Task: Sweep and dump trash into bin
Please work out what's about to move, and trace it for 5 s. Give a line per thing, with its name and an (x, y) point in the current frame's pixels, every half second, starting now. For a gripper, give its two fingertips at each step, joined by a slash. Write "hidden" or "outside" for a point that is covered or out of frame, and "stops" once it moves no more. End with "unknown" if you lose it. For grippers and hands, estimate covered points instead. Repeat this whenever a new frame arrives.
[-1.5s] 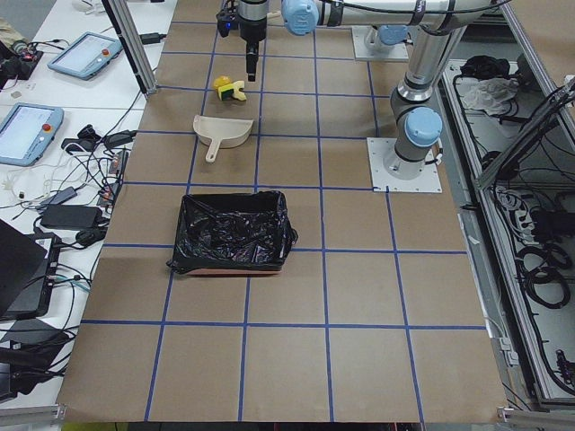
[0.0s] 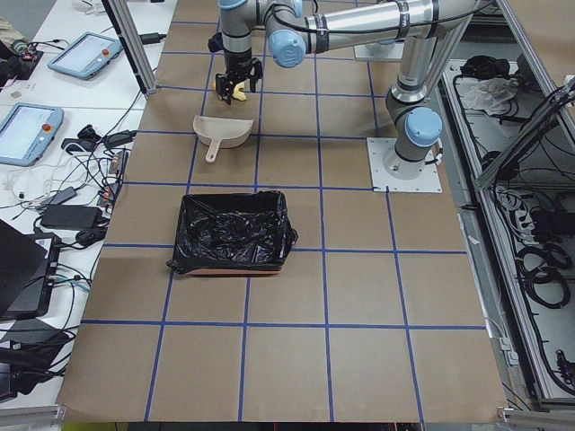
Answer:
robot's left gripper: (229, 104)/(252, 93) (224, 116)/(251, 111) (214, 134)/(241, 131) (205, 141)/(230, 141) (203, 143)/(225, 145) (200, 148)/(223, 150) (202, 151)/(224, 152) (205, 155)/(224, 156) (210, 157)/(219, 157) stops
robot's right gripper: outside outside outside (273, 9)/outside (271, 17)/(273, 8) (272, 22)/(274, 14) (271, 22)/(273, 14) (271, 22)/(272, 17) (269, 21)/(270, 16) (270, 20)/(270, 18) (265, 18)/(266, 16)

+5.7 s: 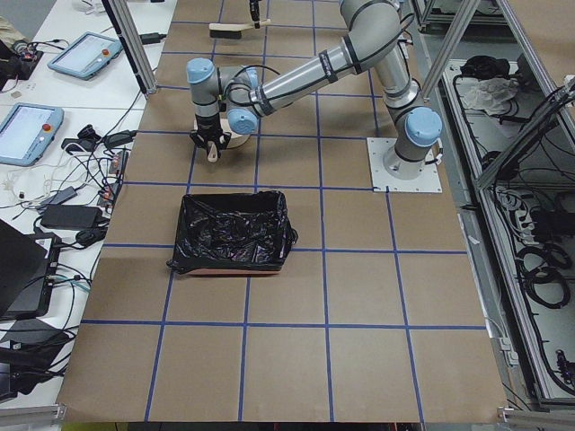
beige hand brush with black bristles: (234, 29) (236, 44) (239, 60) (241, 65) (243, 70) (243, 78) (241, 86) hidden hidden hidden hidden
yellow and green sponge: hidden hidden hidden hidden hidden hidden (224, 110) (226, 118) (226, 124) stops
robot's right gripper: (258, 32)/(258, 30) (258, 50)/(259, 48) (262, 61)/(264, 59) (267, 69)/(269, 67) (268, 75)/(270, 72) (262, 83)/(264, 80) (258, 93)/(260, 90) (259, 101)/(261, 98) (260, 110)/(263, 107) (260, 120)/(263, 117) (259, 116)/(261, 113)

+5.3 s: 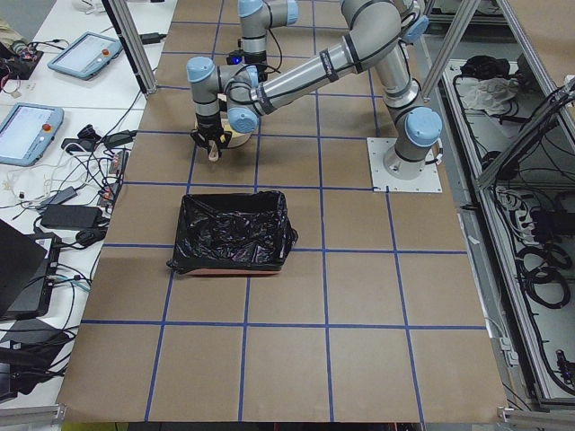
beige dustpan: (221, 133) (220, 132) (219, 131) (214, 130) (212, 133) (217, 145) (223, 158) (241, 194) (252, 218) (256, 231) (252, 233)
yellow and green sponge: (226, 128) (225, 128) (223, 128) (218, 126) (215, 130) (220, 145) (226, 160) (244, 195) (251, 218) (250, 230) (243, 230)
orange-yellow potato-shaped lump: hidden hidden (200, 122) (196, 122) (193, 126) (196, 137) (199, 148) (217, 179) hidden hidden hidden
pale yellow curved bread piece: hidden hidden (235, 126) (232, 125) (231, 129) (238, 141) (245, 153) (265, 188) (271, 210) (270, 223) (266, 226)
robot's left gripper: (211, 155)/(220, 156) (211, 155)/(219, 156) (211, 154)/(219, 155) (207, 155)/(217, 155) (199, 156)/(209, 156) (200, 159)/(211, 159) (215, 200)/(227, 201) (230, 236)/(242, 237) (233, 260)/(245, 261) (225, 266)/(238, 269) (213, 261)/(224, 265)
robot's right gripper: (259, 108)/(262, 106) (257, 80)/(260, 76) (259, 36)/(260, 33) (268, 15)/(269, 12) (271, 14)/(272, 11) (272, 14)/(272, 11) (271, 15)/(271, 13) stops

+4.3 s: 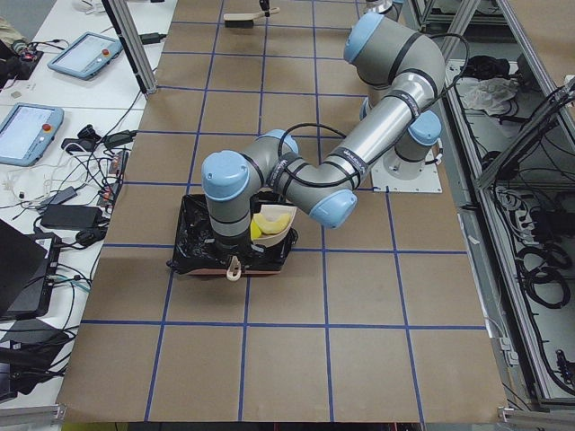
beige dustpan: (257, 230) (253, 232) (250, 235) (246, 237) (242, 238) (238, 239) (233, 240) (229, 238) (226, 231) (222, 223) (223, 215)
yellow and green sponge: (252, 230) (246, 230) (239, 230) (236, 229) (236, 227) (235, 225) (233, 226) (229, 226) (228, 222) (226, 219) (236, 229)
orange-yellow potato-shaped lump: hidden hidden (231, 213) (234, 215) (240, 219) (246, 223) (248, 225) (247, 225) (247, 224) (246, 223) hidden
pale yellow curved bread piece: (272, 222) (268, 225) (264, 228) (262, 228) (264, 225) stops
robot's left gripper: (229, 268)/(242, 270) (218, 264)/(230, 267) (204, 255)/(215, 260) (193, 249)/(204, 254) (189, 247)/(199, 252) (185, 244)/(195, 250) (179, 241)/(189, 247) (171, 231)/(180, 237) (166, 219)/(176, 223) (163, 203)/(172, 206) (165, 191)/(174, 195)
robot's right gripper: (268, 17)/(269, 15) (268, 17)/(268, 14) (268, 17)/(268, 14) (268, 17)/(268, 15) (268, 18)/(268, 15) (268, 19)/(268, 16) (268, 19)/(268, 16) (268, 19)/(269, 15) (265, 12)/(267, 4) outside outside

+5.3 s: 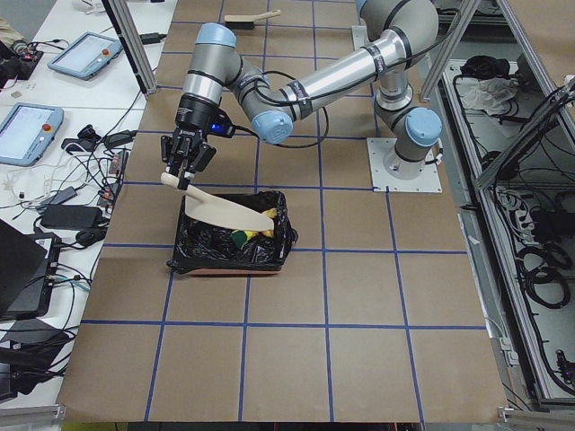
beige dustpan: (224, 211) (226, 212) (226, 190) (221, 157) (212, 130) (212, 120) (218, 126) (221, 129) (222, 131) stops
robot's left gripper: (170, 187)/(181, 191) (173, 196)/(183, 201) (179, 191)/(189, 197) (184, 154)/(195, 158) (192, 142)/(202, 144) (202, 142)/(211, 142) (208, 150)/(217, 150) (211, 151)/(220, 152) (212, 154)/(221, 155) (210, 152)/(222, 152) (198, 132)/(221, 134)
robot's right gripper: outside outside (279, 0)/outside (283, 1)/outside outside stops

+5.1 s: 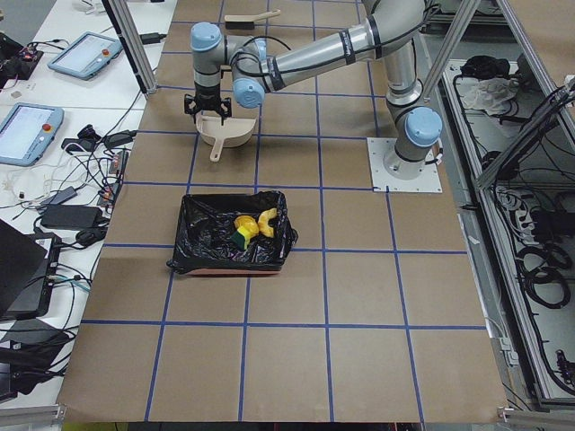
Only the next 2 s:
robot's left gripper: (197, 123)/(221, 124) (204, 93)/(228, 90) (220, 79)/(240, 70) (243, 72)/(253, 55) (258, 72)/(258, 52)

